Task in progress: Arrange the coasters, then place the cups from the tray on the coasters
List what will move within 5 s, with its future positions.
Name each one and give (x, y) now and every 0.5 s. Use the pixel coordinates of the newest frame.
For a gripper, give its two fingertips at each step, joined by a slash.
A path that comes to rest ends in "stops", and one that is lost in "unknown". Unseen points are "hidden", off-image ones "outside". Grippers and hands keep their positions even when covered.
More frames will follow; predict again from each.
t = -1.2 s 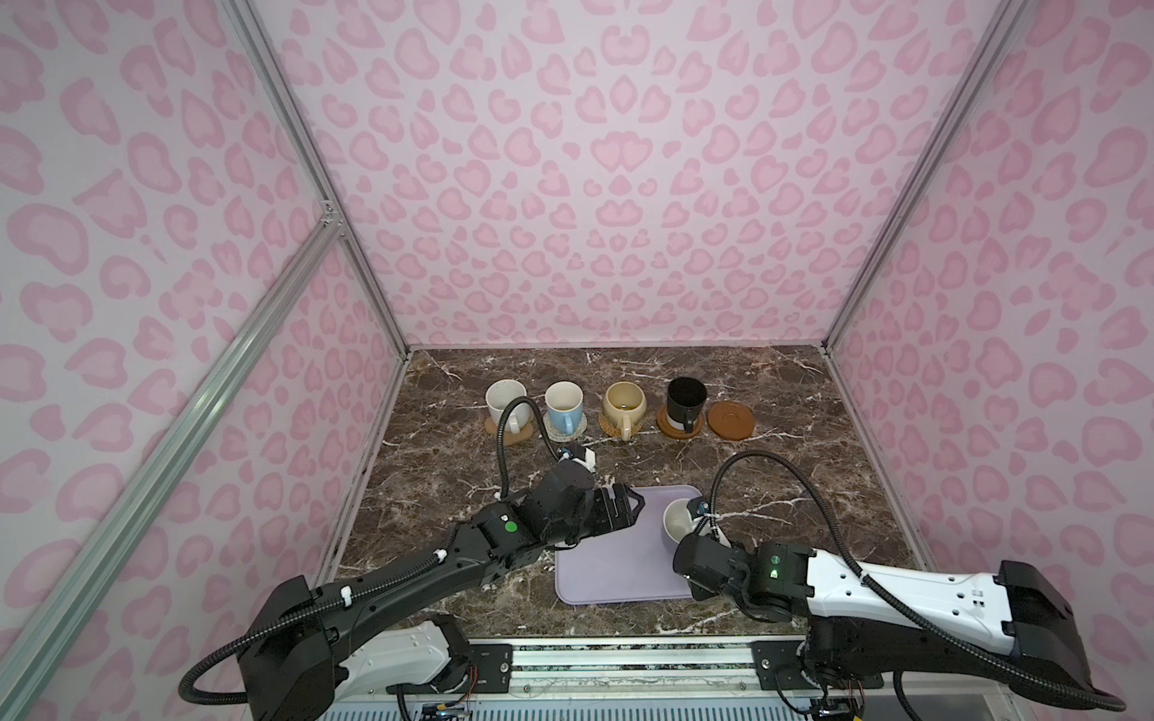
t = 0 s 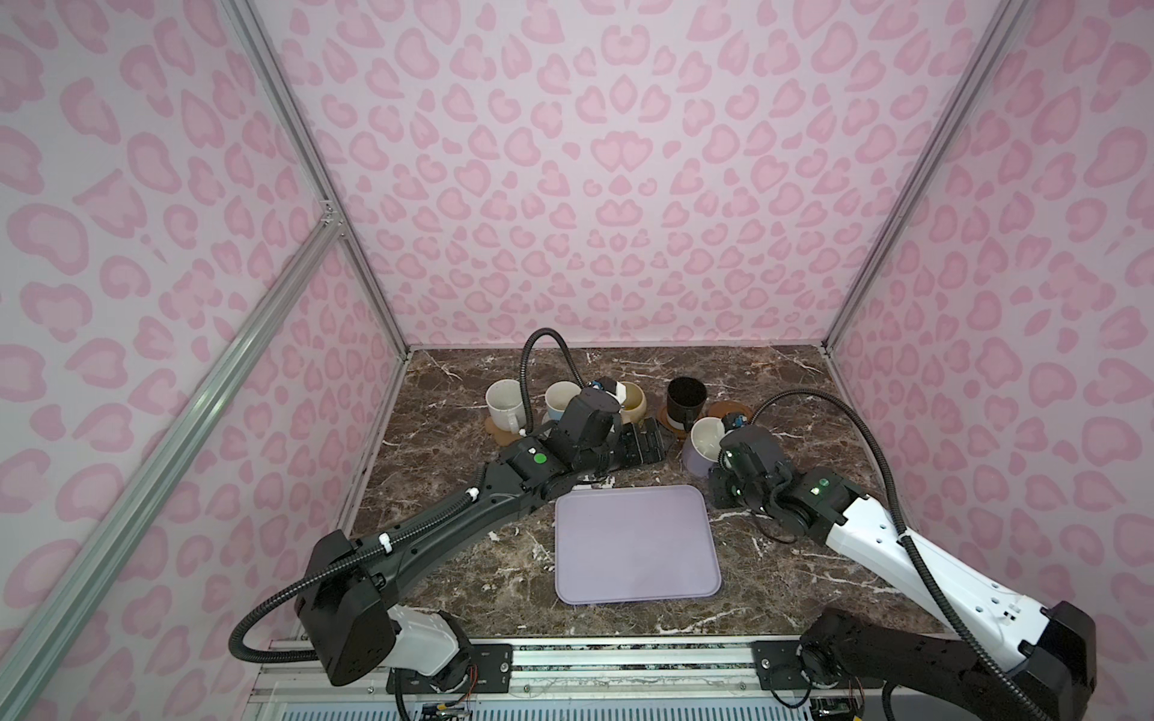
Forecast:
purple mug with white interior: (705, 445) (721, 426) (738, 407) stops
robot's left gripper: (635, 448)/(673, 438) (651, 420)/(689, 410) (665, 413)/(703, 401) (677, 403)/(715, 392) (676, 405)/(713, 393) (674, 409)/(711, 397) (672, 410)/(709, 398) (670, 410)/(707, 398) (618, 406)/(658, 394) (476, 429)/(523, 411) (413, 456)/(459, 438)
robot's right gripper: (713, 476)/(719, 476) (723, 450)/(729, 450) (740, 434)/(746, 434) (740, 421)/(745, 422) (738, 421)/(743, 422) (737, 425)/(742, 425) (737, 426)/(742, 426) (737, 429)/(747, 430) (734, 408)/(777, 413) (755, 414)/(798, 423) (760, 443)/(804, 447)

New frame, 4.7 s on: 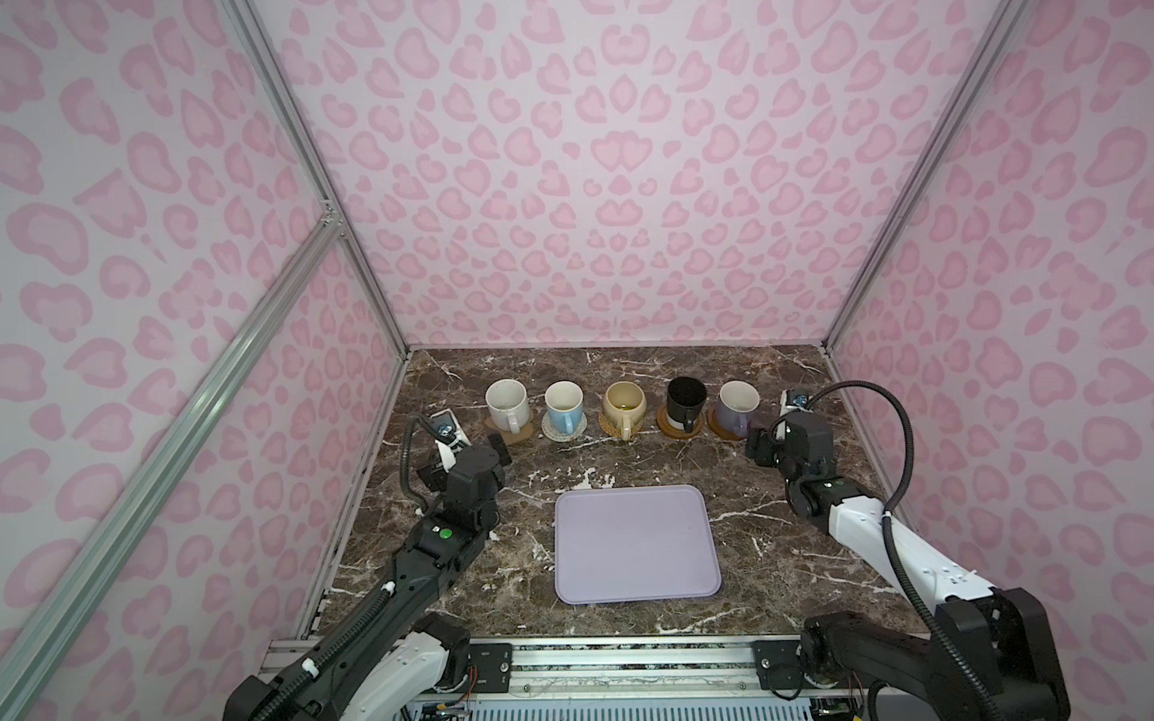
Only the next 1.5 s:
robot's left gripper: (436, 447)/(484, 427) (413, 463)/(458, 448) (432, 448)/(474, 438) (443, 440)/(485, 436)

